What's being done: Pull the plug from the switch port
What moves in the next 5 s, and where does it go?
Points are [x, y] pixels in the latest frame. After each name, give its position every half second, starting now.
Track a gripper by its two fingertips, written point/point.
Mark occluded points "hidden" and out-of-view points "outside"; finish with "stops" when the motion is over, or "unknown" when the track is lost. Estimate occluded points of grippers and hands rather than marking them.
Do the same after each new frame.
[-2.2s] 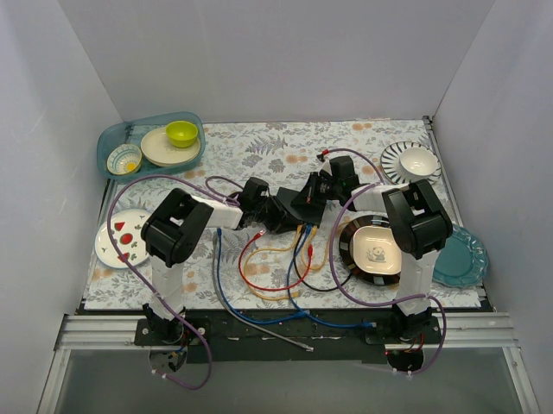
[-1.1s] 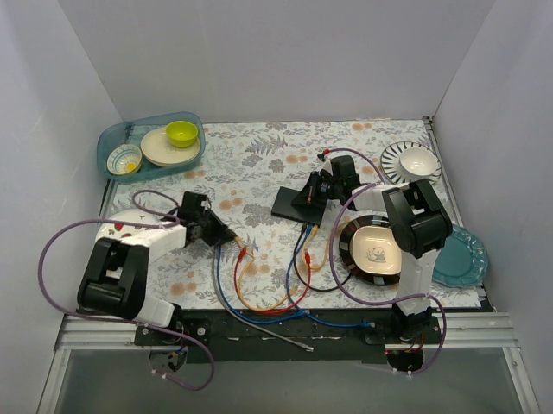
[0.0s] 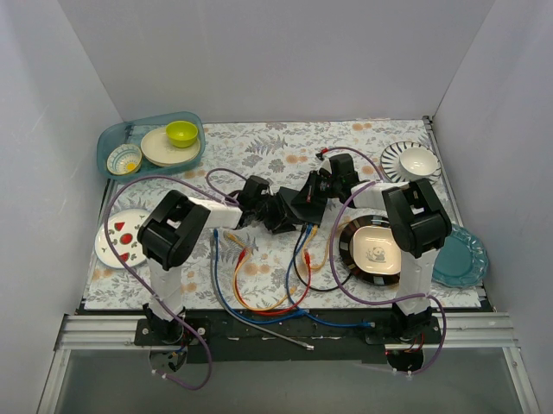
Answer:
black network cable: [320, 261] [320, 261] [320, 261] [318, 262] [308, 264] [297, 266] [290, 267] [290, 267] [290, 267] [290, 267] [291, 272]
robot's left gripper: [295, 228]/[301, 223] [302, 226]/[308, 222] [302, 226]/[307, 222] [304, 226]/[306, 223] [298, 235]/[300, 233] [249, 243]/[252, 240] [258, 219]/[268, 211] [301, 232]/[308, 227] [308, 227]/[315, 223] [309, 227]/[312, 224] [307, 230]/[309, 228]

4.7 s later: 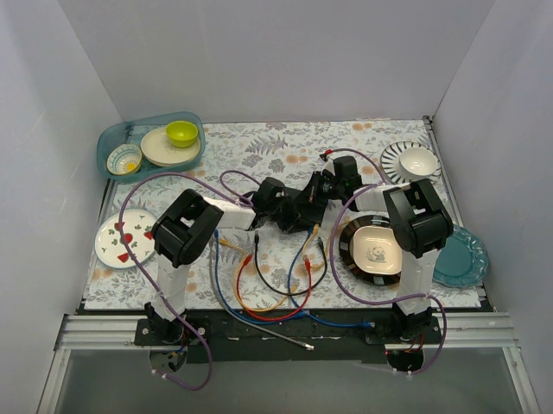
black network switch: [299, 206] [299, 207] [299, 208] [299, 208] [299, 208] [299, 208] [299, 208] [299, 208] [299, 208] [303, 210] [310, 214]
black network cable: [290, 267] [291, 276] [292, 283] [291, 289] stops
blue network cable: [321, 285] [317, 290] [310, 291] [302, 291] stops
yellow network cable: [323, 246] [323, 247] [322, 248] [322, 248] [322, 248] [322, 248] [322, 248] [323, 248] [320, 253] [313, 255] [302, 254]
red network cable: [274, 289] [273, 294] [271, 297] stops
robot's left gripper: [309, 227]/[312, 224] [302, 238]/[304, 236] [268, 243]/[271, 241] [263, 219]/[273, 211] [296, 238]/[304, 233] [307, 234]/[314, 230] [310, 231]/[315, 228] [311, 231]/[314, 229] [305, 242]/[307, 240] [271, 236]/[274, 235] [234, 233]/[256, 220]
robot's right gripper: [295, 203]/[295, 203] [294, 205]/[294, 205] [294, 205]/[294, 205] [294, 205]/[294, 205] [294, 205]/[294, 205] [294, 204]/[294, 204] [294, 205]/[294, 205] [295, 205]/[295, 205] [295, 205]/[295, 205] [300, 207]/[300, 207] [313, 211]/[316, 211]

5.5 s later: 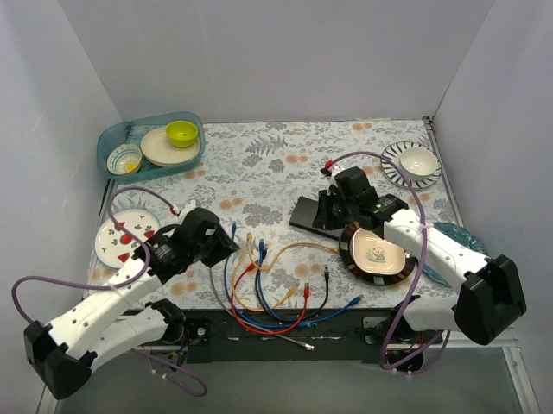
robot's left gripper: [229, 253]/[238, 246] [210, 278]/[212, 277] [277, 281]/[279, 282] [294, 259]/[298, 259] [291, 200]/[294, 199] [286, 208]/[289, 206] [280, 214]/[282, 212] [264, 211]/[266, 210] [266, 212]/[267, 211] [282, 191]/[284, 189] [326, 212]/[328, 211]
robot's right gripper: [313, 223]/[315, 223] [299, 235]/[299, 235] [312, 224]/[313, 224] [327, 234]/[330, 233] [351, 219]/[351, 219] [349, 209]/[349, 209] [338, 209]/[338, 209] [321, 194]/[321, 194] [343, 212]/[343, 212] [326, 204]/[326, 204] [338, 198]/[338, 198]

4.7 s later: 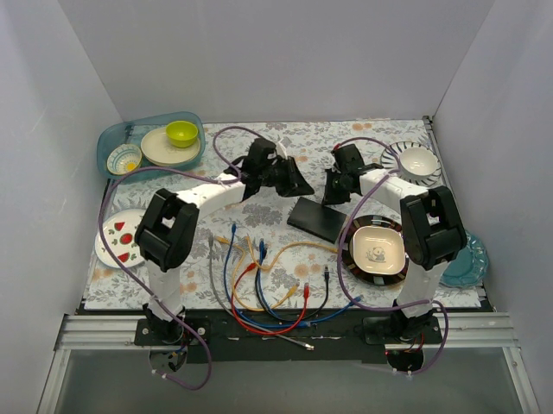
black network switch: [317, 219] [317, 219] [317, 219] [320, 214] [323, 201] [322, 201] [314, 198] [292, 191] [272, 186] stops
robot's left gripper: [312, 193]/[314, 192] [330, 219]/[332, 219] [330, 250]/[332, 250] [324, 236]/[325, 236] [300, 210]/[303, 209] [288, 185]/[290, 184] [287, 197]/[288, 196] [267, 191]/[269, 190] [247, 190]/[248, 189] [235, 170]/[242, 164] [211, 221]/[235, 203]
robot's right gripper: [324, 202]/[324, 202] [349, 183]/[350, 183] [353, 199]/[354, 199] [355, 205]/[355, 205] [354, 208]/[354, 208] [354, 202]/[354, 202] [343, 202]/[343, 202] [318, 189]/[318, 189] [296, 183]/[296, 183] [302, 183]/[304, 184] [309, 203]/[312, 202]

